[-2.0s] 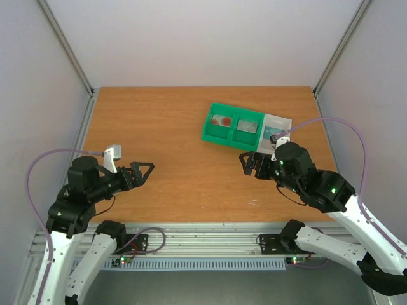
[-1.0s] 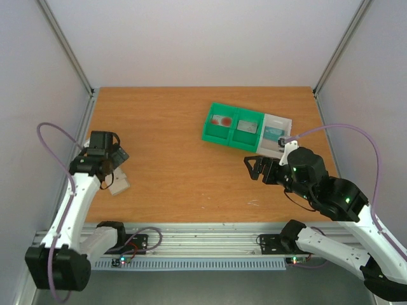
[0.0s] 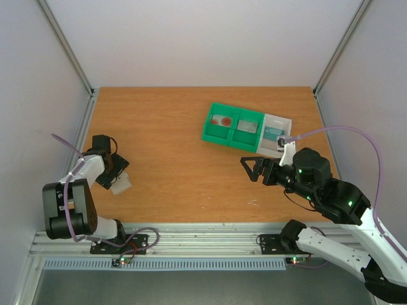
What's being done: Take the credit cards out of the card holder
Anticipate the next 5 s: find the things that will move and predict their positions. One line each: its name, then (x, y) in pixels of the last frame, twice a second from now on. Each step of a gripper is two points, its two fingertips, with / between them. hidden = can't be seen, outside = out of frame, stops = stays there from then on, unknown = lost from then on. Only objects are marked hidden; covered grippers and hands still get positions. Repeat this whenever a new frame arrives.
beige card holder: (118, 182) (140, 177) (161, 173) (170, 177) (178, 183) (182, 184) (187, 190) (194, 195) (197, 198) stops
robot's left gripper: (111, 183)/(124, 168) (127, 173)/(135, 164) (147, 170)/(155, 164) (170, 181)/(179, 176) (164, 184)/(173, 181) (173, 184)/(174, 184) (178, 190)/(178, 190) (185, 194)/(185, 194) (189, 197)/(189, 197) stops
robot's right gripper: (240, 166)/(261, 156) (240, 167)/(261, 157) (240, 168)/(262, 159) (237, 169)/(259, 160) (233, 171)/(254, 162) (226, 176)/(245, 168) (217, 189)/(226, 186) (198, 198)/(207, 194) (193, 199)/(202, 194) (200, 199)/(207, 196) (211, 196)/(216, 193)

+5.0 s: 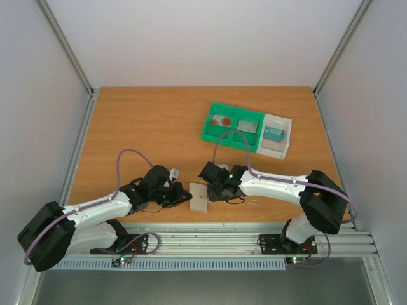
beige card holder: (198, 198) (196, 198) (195, 199) (196, 200) (196, 201) (189, 201) (191, 201) (185, 203) (186, 203) (187, 203) (194, 202)
robot's left gripper: (191, 197)/(191, 197) (189, 197)/(189, 197) (188, 199)/(188, 199) (186, 201)/(189, 199) (176, 202)/(189, 197) (171, 202)/(184, 198) (170, 205)/(181, 202) stops
robot's right gripper: (214, 196)/(220, 193) (204, 200)/(213, 195) (206, 199)/(212, 197) (213, 197)/(213, 197) (206, 196)/(206, 196) (195, 194)/(195, 194) (199, 195)/(199, 195) (190, 194)/(190, 194) (188, 192)/(188, 192) (202, 193)/(202, 193) (220, 196)/(220, 196)

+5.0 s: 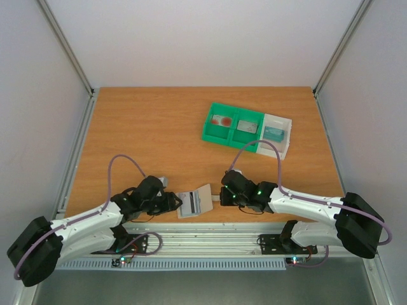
white patterned credit card: (187, 203) (190, 203) (190, 203) (190, 203) (190, 203) (190, 203) (192, 202) (193, 202) (194, 202) (198, 201) (200, 199)
robot's left gripper: (172, 205)/(182, 203) (176, 200)/(183, 198) (181, 199)/(187, 197) (183, 199)/(188, 198) (181, 201)/(185, 200) (182, 204)/(185, 203) (182, 204)/(184, 203) (182, 203)/(185, 203) (182, 203)/(185, 203) (181, 202)/(184, 202) (176, 189)/(186, 189)
robot's right gripper: (221, 196)/(221, 196) (227, 200)/(228, 200) (222, 195)/(226, 193) (208, 191)/(212, 189) (197, 198)/(200, 196) (197, 198)/(200, 197) (199, 197)/(200, 197) (200, 198)/(202, 197) (199, 196)/(199, 196) (205, 194)/(205, 194) (209, 192)/(209, 192)

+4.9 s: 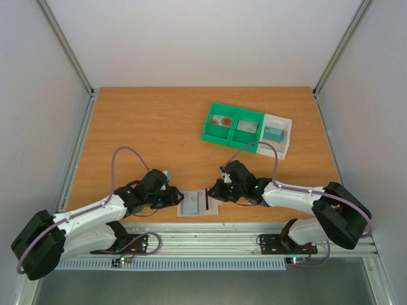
white patterned credit card: (200, 200) (201, 192) (203, 188) (203, 186) (201, 182) (199, 179) (201, 177) (204, 174) (208, 171) (207, 171) (214, 166)
robot's left gripper: (175, 199)/(183, 197) (177, 184)/(188, 185) (182, 180)/(191, 187) (187, 185)/(197, 195) (192, 187)/(199, 193) (192, 187)/(192, 187) (190, 185)/(190, 185) (198, 180)/(198, 180) (201, 179)/(201, 179) (201, 180)/(201, 180) (194, 183)/(200, 182)
robot's right gripper: (208, 194)/(208, 194) (208, 186)/(208, 186) (210, 184)/(210, 184) (210, 181)/(210, 181) (209, 178)/(209, 178) (206, 176)/(208, 177) (212, 172)/(222, 174) (220, 182)/(227, 178) (221, 182)/(225, 179) (218, 179)/(218, 179) (223, 176)/(223, 176)

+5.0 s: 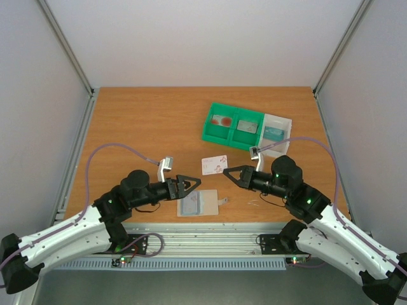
white patterned credit card: (214, 165) (228, 148) (248, 130) (255, 124) (249, 122) (247, 123) (247, 124) stops
robot's left gripper: (189, 183)/(199, 181) (171, 187)/(190, 187) (167, 190)/(188, 191) (166, 190)/(187, 192) (166, 188)/(187, 189) (167, 187)/(187, 188) (168, 189)/(188, 190) (169, 188)/(189, 190) (171, 190)/(191, 191) (179, 191)/(195, 191) (181, 195)/(194, 194)
robot's right gripper: (224, 173)/(224, 173) (229, 153)/(229, 153) (251, 135)/(251, 135) (257, 127)/(257, 127) (251, 123)/(251, 123) (248, 124)/(248, 124) (248, 123)/(248, 123) (250, 123)/(252, 124) (250, 122)/(255, 123) (242, 137)/(247, 138) (222, 164)/(226, 163)

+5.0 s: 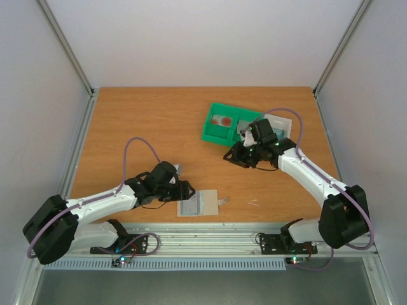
robot's left gripper: (181, 193)/(194, 192) (178, 197)/(190, 195) (176, 196)/(188, 195) (175, 198)/(187, 196) (176, 198)/(189, 196) (181, 197)/(193, 194) (183, 196)/(195, 193) (183, 198)/(195, 194) (184, 198)/(195, 195) (188, 196)/(198, 193) (191, 196)/(201, 192)
robot's right gripper: (224, 160)/(229, 159) (204, 186)/(208, 185) (195, 198)/(198, 196) (195, 199)/(198, 198) (197, 198)/(197, 198) stops

